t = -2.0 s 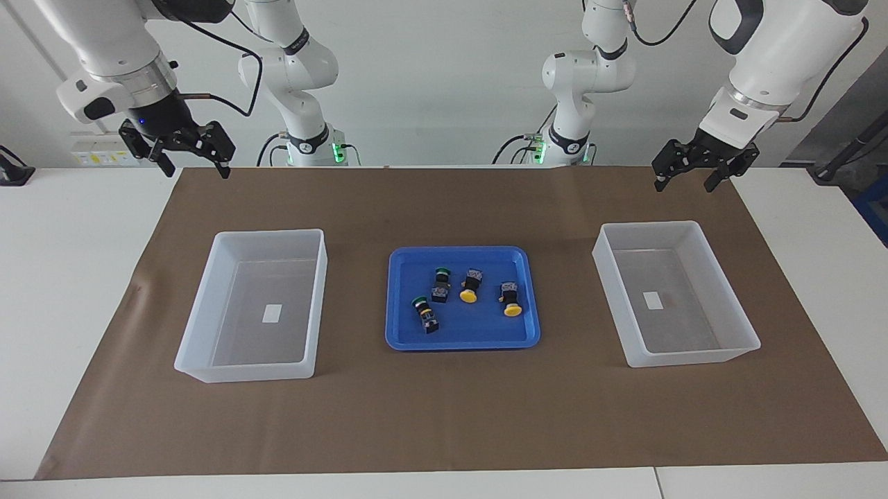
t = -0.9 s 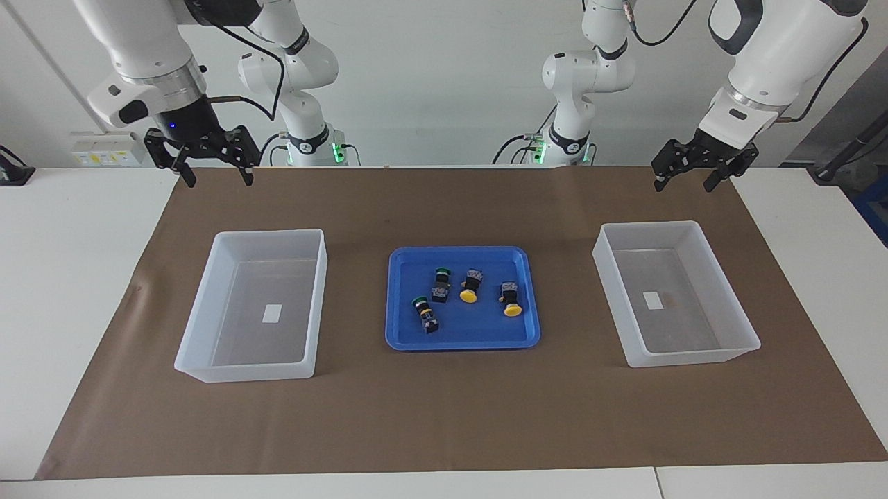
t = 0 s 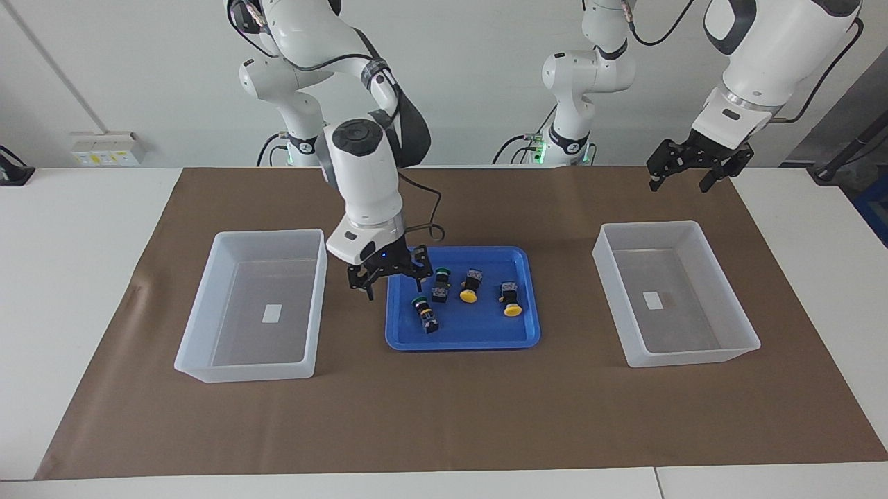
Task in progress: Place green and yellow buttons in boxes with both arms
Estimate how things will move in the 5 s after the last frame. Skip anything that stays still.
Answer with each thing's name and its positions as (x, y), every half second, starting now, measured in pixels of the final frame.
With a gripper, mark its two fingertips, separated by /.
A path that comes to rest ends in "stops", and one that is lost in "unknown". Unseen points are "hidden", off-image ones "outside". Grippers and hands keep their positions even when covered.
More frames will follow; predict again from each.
green push button: (426, 315) (426, 315) (426, 315) (426, 315) (422, 315) (376, 301) (323, 299) (254, 321) (258, 335) stops
yellow push button: (511, 299) (511, 299) (511, 299) (511, 299) (511, 299) (511, 299) (511, 299) (511, 300) (512, 302) (528, 298) (597, 293)
robot's left gripper: (657, 187)/(703, 187) (621, 205)/(667, 208) (583, 229)/(627, 231) (531, 261)/(571, 261) (528, 269)/(567, 269) (501, 284)/(537, 282) (494, 291)/(525, 286) (493, 295)/(521, 289) (497, 300)/(515, 296) (500, 300)/(515, 297) (587, 282)/(604, 280)
robot's right gripper: (371, 297)/(415, 290) (404, 313)/(444, 304) (402, 320)/(440, 310) (410, 319)/(432, 313) (415, 319)/(427, 316) (371, 302)/(386, 299) (255, 307)/(271, 305) (243, 330)/(258, 328) (242, 337)/(272, 335) (234, 312)/(278, 309) (307, 287)/(350, 287)

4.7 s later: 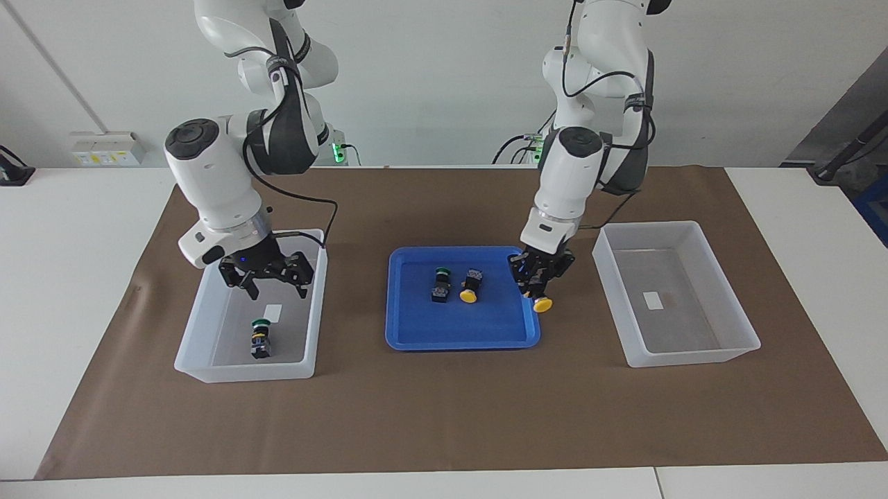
green push button: (441, 284) (441, 284) (441, 284) (441, 284) (441, 284) (440, 285) (389, 287) (335, 287) (298, 288) (266, 290) (273, 293)
yellow push button: (538, 295) (639, 292) (660, 311) (672, 328) (666, 336) stops
robot's left gripper: (524, 292)/(540, 289) (627, 286)/(645, 285) (665, 304)/(684, 304) (657, 326)/(674, 326) (649, 332)/(685, 332) (659, 314)/(703, 314) (619, 278)/(664, 283) (513, 261)/(554, 272) (469, 266)/(507, 276) (456, 278)/(485, 285) (469, 280)/(484, 284)
robot's right gripper: (257, 296)/(301, 295) (344, 283)/(386, 285) (404, 288)/(444, 289) (417, 294)/(455, 293) (420, 288)/(457, 287) (427, 290)/(447, 290) (401, 291)/(419, 291) (284, 288)/(306, 287) (264, 290)/(284, 288) (260, 294)/(279, 292) (252, 294)/(286, 290)

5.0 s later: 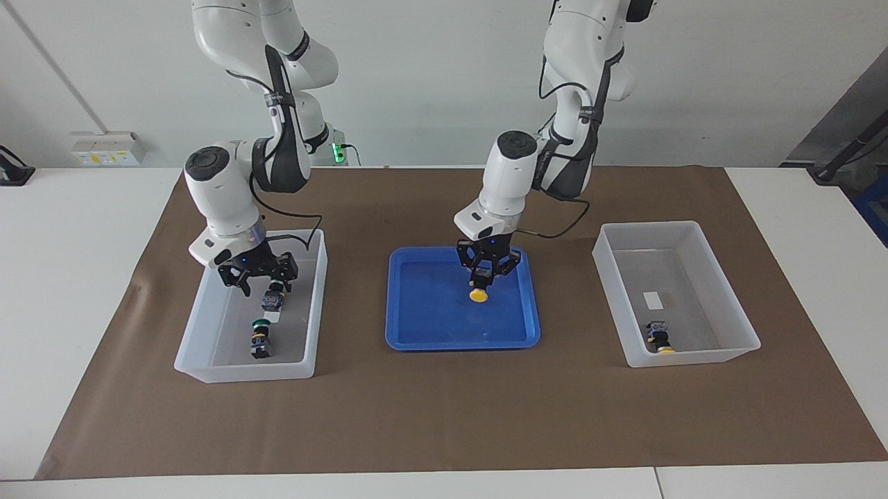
yellow push button: (480, 286) (592, 284) (671, 292) (689, 314) (692, 330) (690, 336) (684, 337) stops
robot's left gripper: (472, 279)/(488, 283) (573, 273)/(591, 274) (659, 284)/(677, 283) (679, 317)/(695, 315) (678, 331)/(694, 329) (674, 334)/(695, 332) (668, 332)/(703, 329) (667, 289)/(708, 287) (627, 230)/(672, 232) (657, 200)/(705, 200) (667, 191)/(716, 192)
robot's right gripper: (250, 294)/(286, 290) (230, 266)/(274, 265) (207, 214)/(255, 214) (174, 194)/(222, 194) (159, 172)/(211, 172) (163, 176)/(215, 176) (171, 176)/(224, 176) stops

